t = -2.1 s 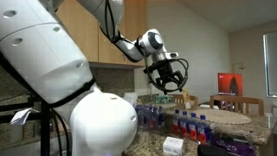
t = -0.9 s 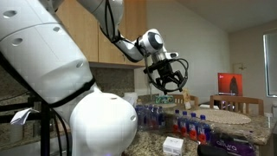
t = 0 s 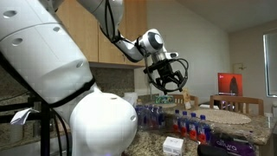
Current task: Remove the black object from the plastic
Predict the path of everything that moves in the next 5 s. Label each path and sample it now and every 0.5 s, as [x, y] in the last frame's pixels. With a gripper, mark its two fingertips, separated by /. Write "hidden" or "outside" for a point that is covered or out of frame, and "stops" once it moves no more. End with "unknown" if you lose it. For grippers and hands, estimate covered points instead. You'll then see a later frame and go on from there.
gripper: [181, 91]/[167, 94] [181, 91]/[167, 94] [181, 91]/[167, 94] [181, 91]/[167, 94] [181, 91]/[167, 94] [181, 91]/[167, 95] [193, 97]/[178, 100] [206, 126]/[188, 122] [206, 126]/[188, 122] [222, 116]/[203, 112] [235, 123]/[216, 117]

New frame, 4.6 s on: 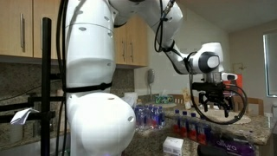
gripper: [225, 117]/[207, 112] [235, 124]/[217, 117] [235, 124]/[217, 117] [239, 122]/[219, 117] [241, 128]/[220, 122] [245, 126]/[224, 122] [238, 130]/[219, 125] [236, 138]/[217, 132] [236, 142]/[219, 136] [230, 141]/[223, 138] [225, 140]/[224, 139]

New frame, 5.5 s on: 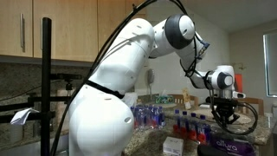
gripper: [226, 130]/[224, 130] [225, 137]/[215, 133] [233, 140]/[214, 134] [231, 145]/[211, 139] [231, 145]/[216, 141] [227, 145]/[221, 143] [226, 144]/[224, 143] [225, 142]/[220, 140] [231, 144]/[220, 137] [230, 147]/[220, 138] [230, 150]/[222, 142]

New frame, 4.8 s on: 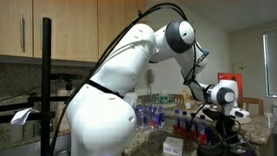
black rounded object: [231, 139] [230, 138] [229, 134] [228, 127] [227, 119] [212, 115] [191, 117] [172, 117] [165, 123] [158, 126] [154, 127]
clear plastic bag with purple label: [232, 147] [232, 147] [232, 145] [233, 142] [233, 144] stops
gripper: [230, 149]/[221, 141] [229, 148]/[223, 142] [226, 143]/[225, 142] [227, 136]/[226, 135] [230, 122]/[228, 121] [217, 117]/[215, 116] [193, 119]/[192, 118] [175, 119]/[173, 119] [165, 125]/[164, 125] [159, 129]/[158, 129] [156, 129]/[154, 128]

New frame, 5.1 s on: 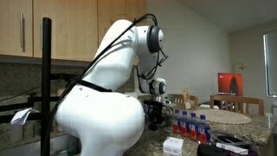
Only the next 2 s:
black rounded object: [154, 127] [154, 127] [154, 127] [153, 130] [150, 133]

